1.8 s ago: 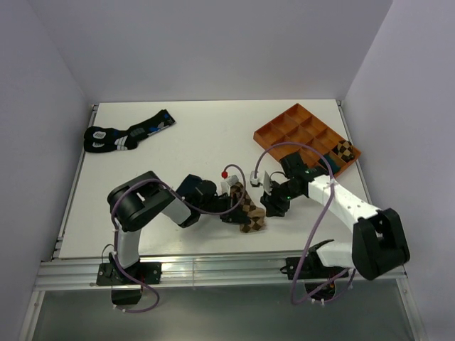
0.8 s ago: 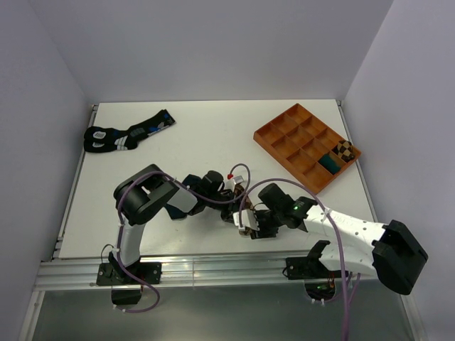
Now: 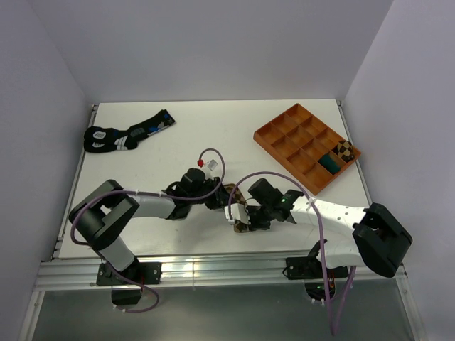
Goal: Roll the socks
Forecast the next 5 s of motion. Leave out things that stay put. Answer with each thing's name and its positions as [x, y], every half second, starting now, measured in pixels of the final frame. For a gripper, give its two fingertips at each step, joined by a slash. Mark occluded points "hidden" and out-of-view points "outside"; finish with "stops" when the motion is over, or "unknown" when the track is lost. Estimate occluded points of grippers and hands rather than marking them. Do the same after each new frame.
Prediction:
brown argyle sock: [242, 210] [245, 209] [244, 211] [244, 213] [246, 214] [246, 214] [246, 215] [246, 216] [246, 217] stops
robot's left gripper: [235, 203]/[237, 203] [234, 199]/[236, 199] [232, 200]/[236, 199] [223, 202]/[227, 201] [232, 215]/[237, 218] [242, 216]/[247, 221] [244, 220]/[249, 225] [245, 223]/[249, 228] [249, 226]/[249, 226] [250, 229]/[250, 229] [250, 230]/[250, 230]
robot's right gripper: [250, 229]/[249, 225] [251, 230]/[250, 226] [250, 229]/[249, 226] [252, 231]/[251, 229] [252, 230]/[251, 228] [252, 229]/[252, 227] [252, 229]/[252, 228] [252, 229]/[253, 227] [253, 228]/[254, 227] [249, 198]/[252, 194] [241, 192]/[245, 187]

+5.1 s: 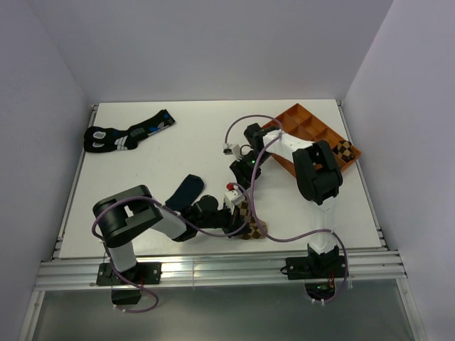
robot's right gripper: [240, 193]/[244, 187] [237, 196]/[241, 190] [238, 201]/[242, 196] [244, 195]/[244, 195] [249, 191]/[249, 191] [251, 190]/[251, 190] [251, 188]/[255, 184] [267, 193]/[271, 183] [270, 223]/[269, 208] [263, 234]/[260, 217] [258, 230]/[257, 223]

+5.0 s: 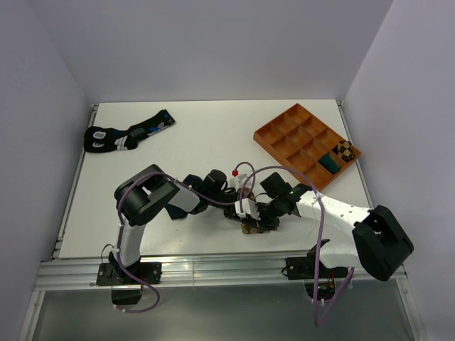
robot's left gripper: [250, 224]/[250, 224] [240, 213]/[242, 213] [226, 200]/[228, 200] [235, 193]/[236, 193] [221, 192]/[225, 191] [212, 202]/[216, 202] [241, 205]/[246, 209] [241, 209]/[247, 214] [240, 211]/[246, 217] [244, 214]/[247, 217] [246, 216]/[246, 216]
robot's right gripper: [258, 230]/[257, 223] [252, 225]/[251, 218] [253, 225]/[252, 218] [251, 224]/[251, 219] [249, 225]/[249, 221] [249, 223]/[249, 221] [249, 221]/[250, 220] stops

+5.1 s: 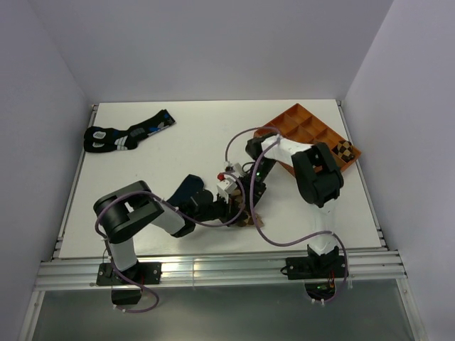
robot's left gripper: [247, 217]/[247, 217] [249, 220]/[249, 220] [250, 220]/[250, 220] [250, 220]/[250, 220] [248, 221]/[248, 221] [240, 214]/[242, 214] [222, 207]/[224, 207] [231, 203]/[233, 203] [220, 205]/[223, 205] [224, 211]/[229, 213] [234, 207]/[240, 213]
robot's right gripper: [249, 211]/[251, 208] [262, 207]/[263, 199] [264, 220]/[263, 205] [260, 232]/[257, 215] [253, 227]/[252, 220] [248, 224]/[248, 219] [248, 224]/[248, 218] [246, 224]/[245, 219] [247, 220]/[247, 217] stops

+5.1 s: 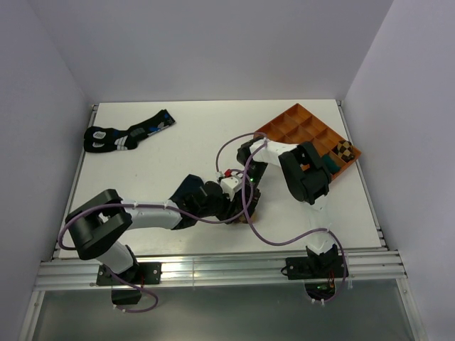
brown argyle sock: [242, 209] [243, 209] [243, 211] [243, 214] [244, 220] [245, 224] [244, 225] [243, 226] [241, 226] [237, 226] [234, 225]
robot's left gripper: [234, 208]/[241, 213] [239, 210]/[244, 215] [243, 215]/[243, 215] [243, 218]/[243, 218] [242, 224]/[242, 224] [241, 229]/[241, 229] [240, 230]/[240, 230] [239, 230]/[239, 230] [240, 230]/[240, 230] [239, 230]/[239, 230] [227, 222]/[230, 221]
robot's right gripper: [248, 218]/[248, 216] [249, 218]/[250, 216] [249, 220]/[251, 216] [249, 203]/[251, 196] [259, 210]/[259, 198] [263, 231]/[260, 214] [256, 238]/[252, 220] [255, 234]/[252, 215] [251, 243]/[246, 225] [245, 235]/[243, 227] [239, 232]/[238, 226]

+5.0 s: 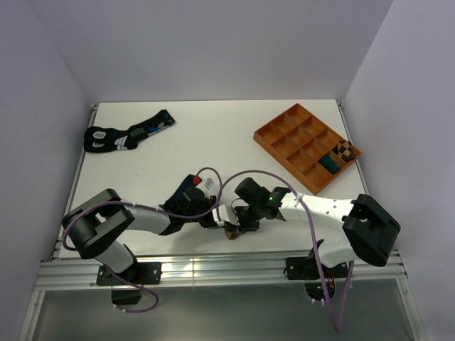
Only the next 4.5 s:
brown argyle sock: [234, 225] [234, 225] [235, 224] [240, 226] [241, 227] [242, 227] [245, 225] [250, 223] [253, 221] [257, 220]
robot's left gripper: [227, 222]/[230, 221] [209, 222]/[214, 221] [217, 222]/[225, 223] [220, 218]/[228, 220] [228, 221]/[235, 224] [231, 223]/[238, 226] [239, 224]/[239, 224] [244, 220]/[244, 220] [246, 218]/[246, 218] [250, 217]/[250, 217]
robot's right gripper: [239, 232]/[238, 226] [239, 229]/[238, 224] [238, 227]/[237, 223] [242, 229]/[241, 226] [241, 229]/[241, 226] [241, 228]/[242, 225] [244, 228]/[246, 223] [246, 216]/[248, 207] [258, 204]/[261, 192] [271, 220]/[272, 203]

